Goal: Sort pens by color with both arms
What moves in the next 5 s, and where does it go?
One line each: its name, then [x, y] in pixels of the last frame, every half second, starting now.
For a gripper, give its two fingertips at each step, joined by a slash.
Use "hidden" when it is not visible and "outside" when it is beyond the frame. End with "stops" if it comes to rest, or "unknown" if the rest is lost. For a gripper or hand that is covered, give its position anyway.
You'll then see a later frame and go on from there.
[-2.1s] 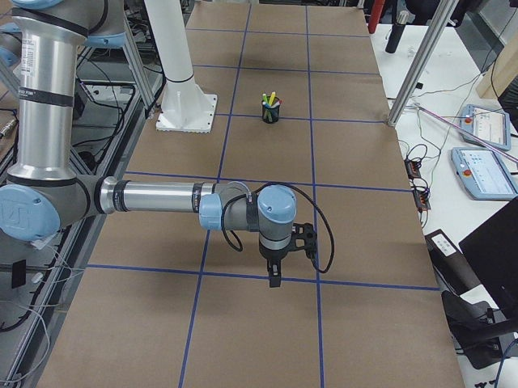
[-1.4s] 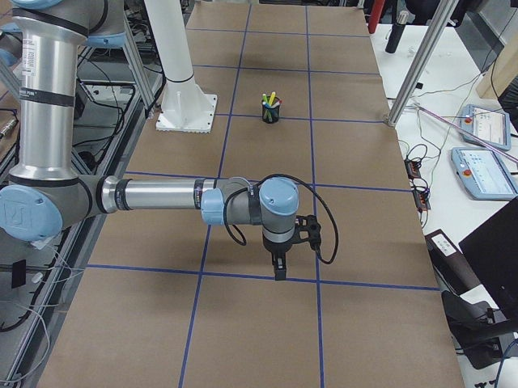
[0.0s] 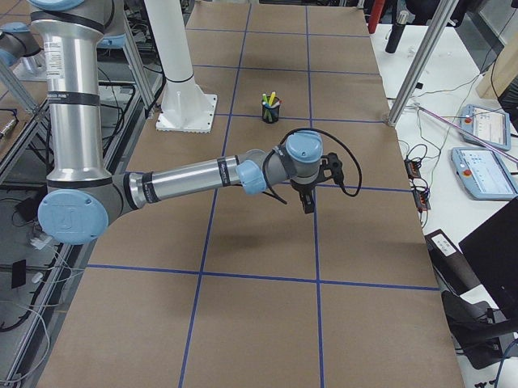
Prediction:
robot's left gripper: outside [309, 1]/[306, 6] [307, 10]/[306, 16] [304, 22]/[304, 28] stops
robot's right gripper: [301, 180]/[307, 205] [299, 146]/[301, 168] [290, 118]/[286, 138] [277, 106]/[270, 123] [266, 98]/[259, 112] [263, 97]/[259, 107] [267, 97]/[263, 107] [267, 101]/[264, 109] stops

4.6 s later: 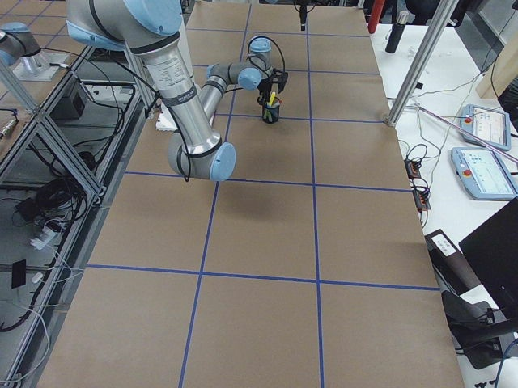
blue pen: [270, 111] [270, 109] [271, 105] [273, 93] [285, 91] [303, 100] [320, 115] [337, 130] [343, 140] [342, 145] [342, 147]
robot's right gripper: [267, 102]/[265, 108] [267, 102]/[266, 106] [267, 100]/[266, 102] [266, 86]/[264, 89] [275, 76]/[274, 79] [297, 92]/[296, 94] [316, 107]/[315, 110] [332, 128]/[332, 130] [336, 137]/[336, 140] [336, 132]/[335, 142] [336, 126]/[335, 141]

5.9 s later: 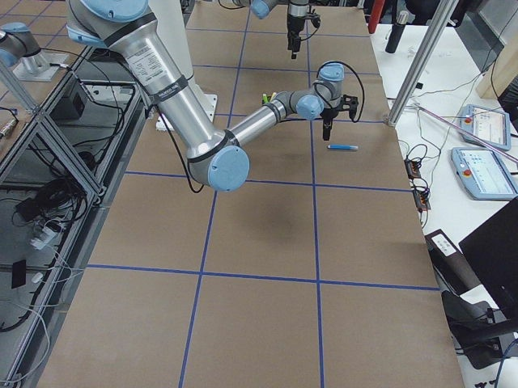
red and white marker: hidden hidden hidden hidden hidden hidden hidden [276, 106] [281, 96] [286, 84] [301, 83]
robot's left gripper: [291, 50]/[295, 58] [284, 63]/[288, 74] [284, 83]/[289, 97] [282, 91]/[285, 105] [283, 96]/[284, 103] [282, 97]/[284, 104] [282, 98]/[283, 103] [282, 98]/[282, 101] [283, 86]/[283, 89] [287, 70]/[287, 73] [302, 67]/[303, 69]
robot's right gripper: [329, 122]/[327, 139] [325, 129]/[324, 147] stops

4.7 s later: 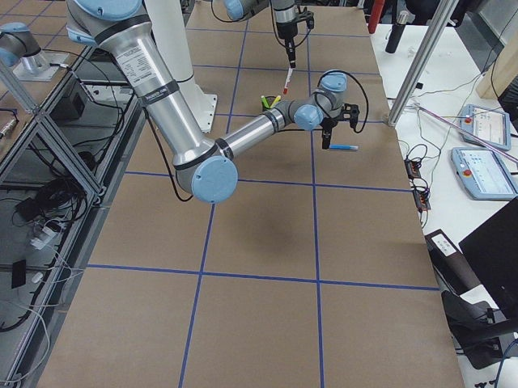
red and white marker: [288, 79] [311, 86] [333, 92] [346, 100] [348, 110] [349, 120] [347, 126] [343, 131] [340, 134] stops
robot's left gripper: [291, 67]/[292, 69] [311, 69]/[312, 70] [335, 80]/[336, 80] [354, 91]/[355, 92] [359, 102]/[360, 103] [356, 107]/[357, 109] [352, 111]/[353, 113] [350, 112]/[352, 114] [346, 108]/[352, 115] [346, 104]/[349, 112] [336, 91]/[338, 99]
robot's right gripper: [326, 130]/[325, 148] [327, 132]/[326, 150] [327, 140]/[327, 159] [327, 145]/[328, 164] [326, 147]/[327, 166] [326, 148]/[327, 167] [326, 149]/[326, 168] [326, 149]/[326, 168] [325, 149]/[326, 168] [325, 147]/[326, 166] [326, 144]/[326, 163]

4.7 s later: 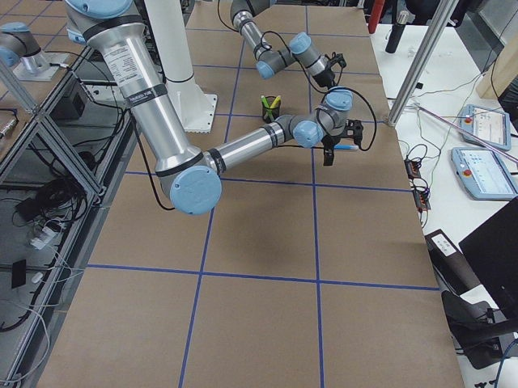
robot's left gripper: [344, 100]/[346, 108] [328, 82]/[328, 91] [304, 61]/[301, 71] [299, 52]/[293, 61] [300, 47]/[295, 55] [303, 44]/[298, 51] [306, 42]/[302, 49] stops
robot's right gripper: [325, 146]/[326, 165] [326, 140]/[326, 160] [320, 123]/[318, 142] [301, 97]/[297, 112] [285, 84]/[279, 96] [279, 82]/[274, 90] [275, 90]/[272, 94] [271, 93]/[268, 97] [267, 96]/[265, 100] stops

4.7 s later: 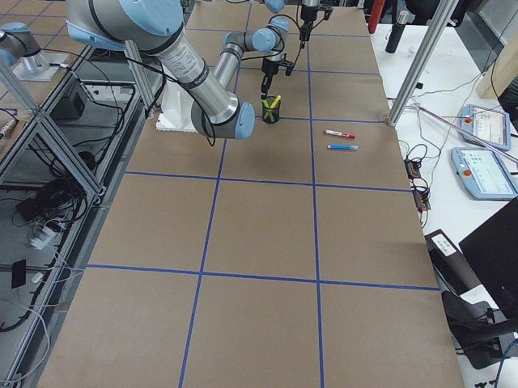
green pen: [268, 109] [275, 100] [282, 91] [291, 84] [314, 93] [338, 101] [342, 111] [342, 121] stops
robot's right gripper: [264, 98]/[263, 100] [263, 97]/[263, 98] [266, 87]/[266, 89] [280, 72]/[280, 74] [303, 73]/[303, 75] [326, 91]/[326, 93] [336, 108]/[336, 110] [336, 112]/[336, 114] [335, 105]/[335, 113] [335, 98]/[335, 111] [331, 100]/[332, 113]

